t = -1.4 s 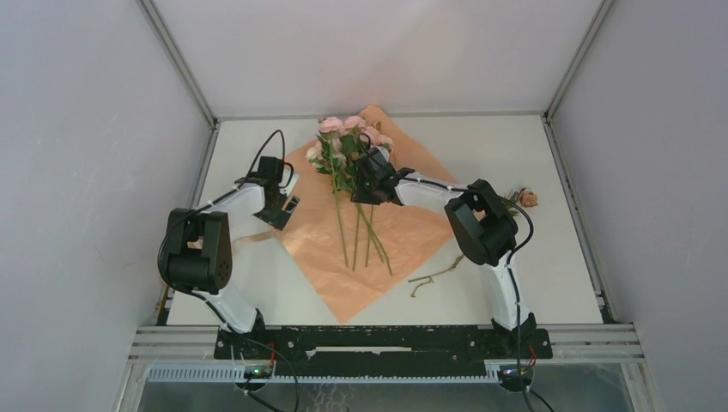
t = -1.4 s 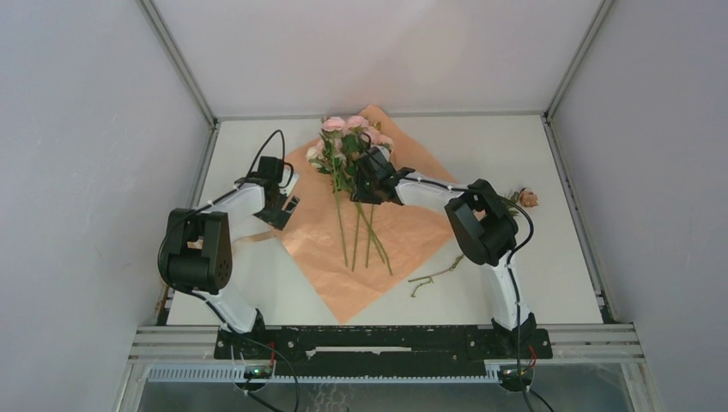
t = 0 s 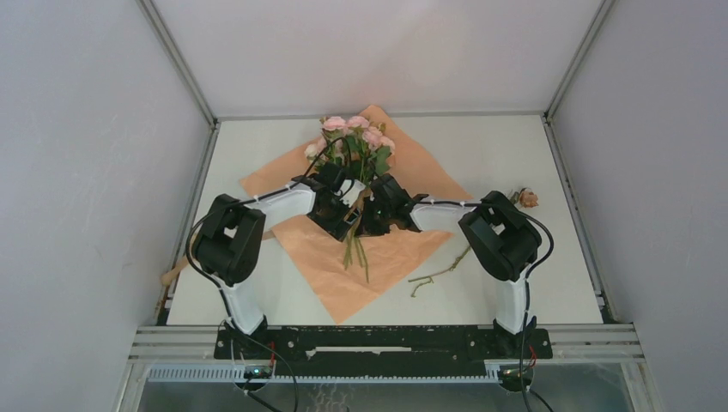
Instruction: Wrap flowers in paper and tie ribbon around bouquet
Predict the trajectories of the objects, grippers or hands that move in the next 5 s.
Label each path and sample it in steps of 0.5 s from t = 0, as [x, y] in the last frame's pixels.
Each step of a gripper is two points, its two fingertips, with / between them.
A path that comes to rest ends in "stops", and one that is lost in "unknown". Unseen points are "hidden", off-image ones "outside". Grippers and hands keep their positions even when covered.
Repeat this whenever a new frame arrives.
orange rose with long stem: [483, 236] [483, 236] [483, 236] [487, 234] [531, 199] [454, 158] [362, 153] [353, 167] stops
robot's left gripper: [325, 226]/[343, 240] [321, 221]/[339, 236] [312, 209]/[332, 231] [310, 209]/[330, 231] [306, 206]/[327, 227] [283, 197]/[308, 216] [265, 213]/[291, 230] [261, 219]/[287, 239] [267, 229]/[291, 250] [268, 241]/[290, 262] [268, 244]/[290, 264]
robot's right gripper: [356, 235]/[356, 235] [396, 217]/[404, 217] [477, 241]/[496, 254] [475, 226]/[488, 234] [529, 224]/[529, 224] [451, 147]/[451, 147] [347, 150]/[351, 150] [356, 191]/[366, 183] [364, 314]/[356, 296] [412, 277]/[404, 260] [427, 253]/[419, 237]

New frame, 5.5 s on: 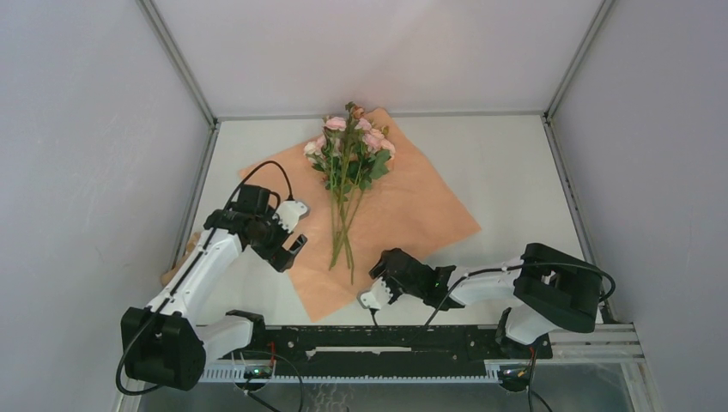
peach wrapping paper: [357, 213] [357, 213] [359, 208] [361, 204] [361, 202] [361, 201] [362, 199] [361, 195] stops
robot's left gripper: [269, 244]/[290, 265] [297, 250]/[306, 280] [319, 263]/[318, 297] [335, 274]/[326, 306] [337, 279]/[337, 281] [332, 269]/[332, 269] [338, 259]/[338, 259] [336, 246]/[336, 246] [332, 245]/[332, 245] [331, 245]/[331, 245] [313, 229]/[322, 255]
robot's right gripper: [390, 268]/[382, 254] [383, 268]/[383, 268] [391, 255]/[391, 255] [393, 253]/[393, 253] [395, 255]/[395, 255] [401, 258]/[403, 241] [376, 232]/[389, 219] [371, 241]/[373, 241] [364, 254]/[374, 245] [353, 278]/[362, 264] [363, 263]/[363, 263]

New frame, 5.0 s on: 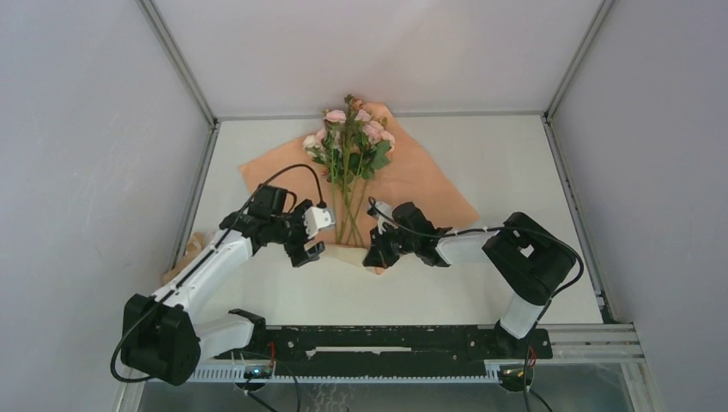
peach wrapping paper: [359, 191] [363, 197] [365, 216] [365, 217] [365, 214] [365, 212] stops
bunch of pink flowers: [349, 166] [351, 172] [355, 189] [355, 189] [356, 186] stops
orange rose with long stem: [348, 163] [351, 168] [355, 185] [355, 186] [356, 183] stops
robot's left gripper: [311, 230]/[319, 258] [317, 229]/[323, 259] [337, 266]/[337, 275] [336, 270]/[336, 270] [330, 258]/[330, 258] [326, 255]/[326, 255] [325, 255]/[325, 255] [318, 245]/[329, 255] [302, 247]/[311, 266] [314, 255]/[313, 283] [316, 279]/[316, 279]
robot's right gripper: [363, 263]/[363, 263] [373, 275]/[373, 275] [380, 295]/[380, 295] [387, 260]/[389, 259] [397, 250]/[397, 250] [402, 251]/[403, 251] [371, 259]/[383, 252] [375, 263]/[375, 263] [388, 261]/[388, 261] [390, 261]/[390, 261] [394, 260]/[394, 260]

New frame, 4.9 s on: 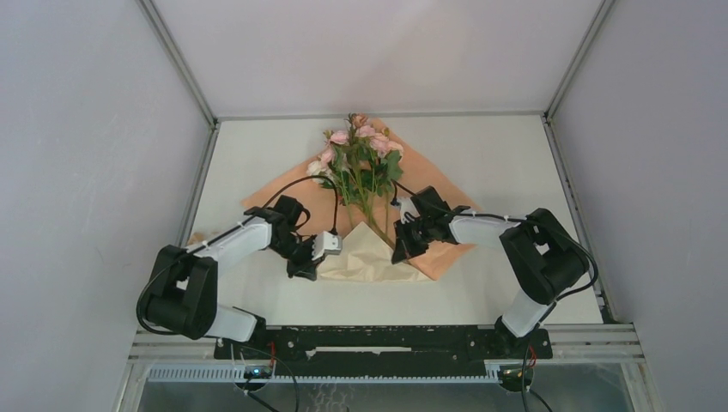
robot's left gripper: [316, 279]/[316, 279] [304, 264]/[309, 272] [333, 262]/[335, 269] [318, 264]/[319, 269] [337, 262]/[337, 262] [359, 275]/[359, 275] [332, 279]/[332, 279] [302, 281]/[302, 281] [334, 272]/[334, 272] [357, 261]/[357, 261] [360, 260]/[360, 260]
robot's right gripper: [394, 260]/[394, 260] [397, 258]/[397, 258] [397, 258]/[397, 258] [398, 258]/[398, 258] [398, 259]/[398, 259] [397, 260]/[397, 260] [398, 260]/[398, 260] [398, 260]/[398, 260] [398, 259]/[398, 259] [405, 250]/[409, 250] [446, 243]/[468, 252]

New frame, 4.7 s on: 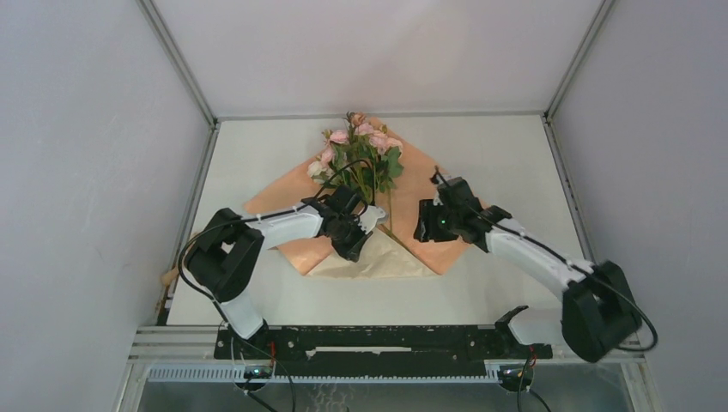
peach wrapping paper: [369, 207] [369, 206] [370, 206] [357, 207] [346, 206] [346, 205] [367, 198] [370, 199] [368, 198] [365, 197] [358, 197]
bunch of pink flowers: [358, 180] [358, 180] [358, 180] [357, 178] [354, 174] [355, 172] [356, 172] [356, 172] [352, 172] stops
orange rose with long stem: [361, 178] [361, 178] [361, 178] [358, 176] [354, 173] [356, 171] [356, 171] [356, 171] [353, 171] [349, 169] [344, 168]
robot's left gripper: [358, 260]/[358, 260] [368, 249]/[368, 249] [378, 242]/[379, 242] [378, 239]/[378, 240] [377, 236]/[378, 237] [378, 234]/[378, 234] stops
robot's right gripper: [417, 236]/[432, 235] [453, 250]/[473, 264] [458, 249]/[458, 249] [440, 221]/[440, 221] [390, 229]/[390, 229] [382, 237]/[399, 234] [426, 260]/[452, 264] [425, 246]/[440, 258] [428, 248]/[436, 254] [431, 242]/[431, 242] [420, 240]/[420, 240]

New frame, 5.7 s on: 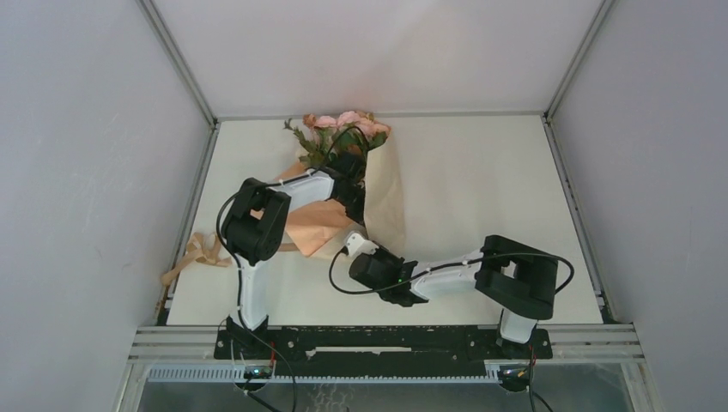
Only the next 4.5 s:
robot's left gripper: [374, 228]/[375, 229] [338, 191]/[348, 195] [328, 186]/[342, 184] [324, 168]/[338, 170] [340, 200]/[356, 197] [341, 206]/[341, 206] [331, 221]/[331, 221] stops
robot's right gripper: [385, 252]/[385, 252] [383, 258]/[383, 258] [383, 258]/[383, 258] [383, 258]/[383, 258] [383, 258]/[383, 258] [383, 259]/[383, 259] [375, 281]/[382, 267] [368, 250]/[368, 250] [392, 272]/[394, 271] [381, 243]/[386, 244]

